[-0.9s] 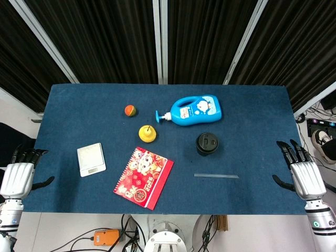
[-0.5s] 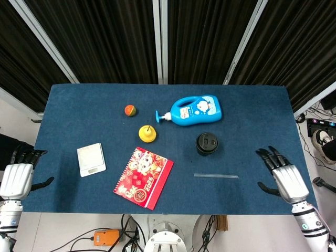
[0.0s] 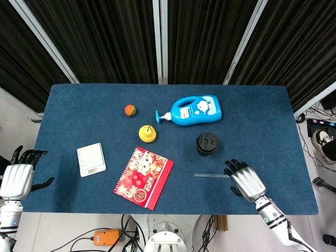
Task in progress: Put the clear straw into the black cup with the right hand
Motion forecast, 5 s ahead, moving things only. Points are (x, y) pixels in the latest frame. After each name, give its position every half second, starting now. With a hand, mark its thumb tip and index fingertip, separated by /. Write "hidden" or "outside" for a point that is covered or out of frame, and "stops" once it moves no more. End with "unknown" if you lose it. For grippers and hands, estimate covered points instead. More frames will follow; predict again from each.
clear straw: (216, 176) (216, 176) (216, 176) (215, 175) (214, 171) (213, 139) (211, 134) (210, 136) (212, 137) (214, 138) (215, 139)
right hand: (230, 187)/(224, 171) (215, 181)/(208, 167) (213, 180)/(207, 168) (211, 178)/(206, 168) (208, 173)/(208, 165) (213, 146)/(211, 134) (208, 139)/(207, 128) (208, 139)/(207, 130) (211, 140)/(209, 128) (222, 138)/(219, 121) (264, 158)/(269, 129)

